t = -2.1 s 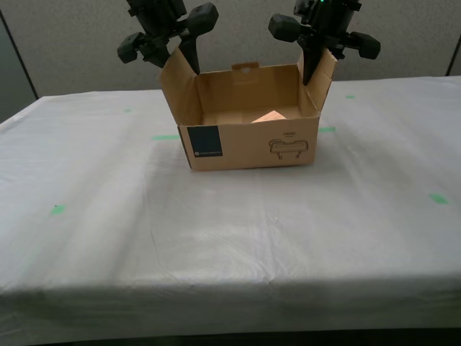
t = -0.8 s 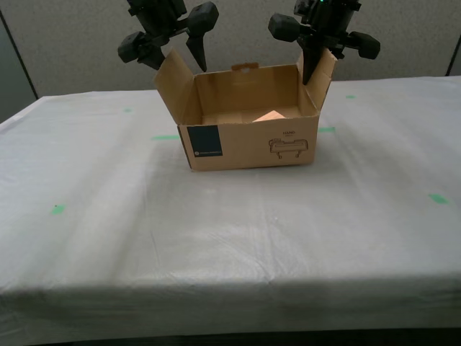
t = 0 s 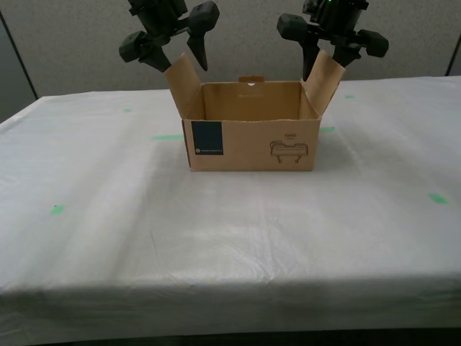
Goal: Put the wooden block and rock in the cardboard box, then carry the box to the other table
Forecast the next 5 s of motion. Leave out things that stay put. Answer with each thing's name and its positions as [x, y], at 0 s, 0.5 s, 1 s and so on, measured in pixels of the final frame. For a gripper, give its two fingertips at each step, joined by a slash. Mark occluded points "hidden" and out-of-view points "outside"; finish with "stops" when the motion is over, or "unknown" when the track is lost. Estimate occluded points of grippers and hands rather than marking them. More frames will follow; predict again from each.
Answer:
left gripper: [174, 79]/[206, 71] [174, 79]/[206, 70] [175, 79]/[207, 69] [171, 62]/[203, 52] [162, 31]/[194, 21] outside outside outside [70, 11]/[109, 1] stops
right gripper: [304, 81]/[322, 83] [298, 80]/[334, 84] [298, 76]/[339, 81] [301, 65]/[343, 71] [306, 47]/[349, 53] [313, 16]/[357, 23] outside outside outside outside outside

